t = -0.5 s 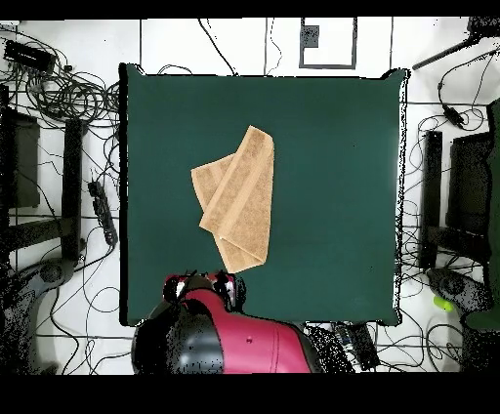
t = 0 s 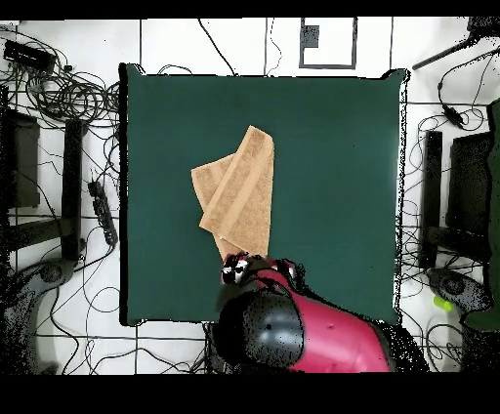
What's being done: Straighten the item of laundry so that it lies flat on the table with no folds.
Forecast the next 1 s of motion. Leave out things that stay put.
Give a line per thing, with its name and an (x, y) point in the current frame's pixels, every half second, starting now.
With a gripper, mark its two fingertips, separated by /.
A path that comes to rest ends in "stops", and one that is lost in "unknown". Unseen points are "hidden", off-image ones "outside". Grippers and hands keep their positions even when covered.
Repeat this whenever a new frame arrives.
gripper: (250, 254)/(270, 258) (310, 236)/(328, 242) (361, 245)/(377, 252)

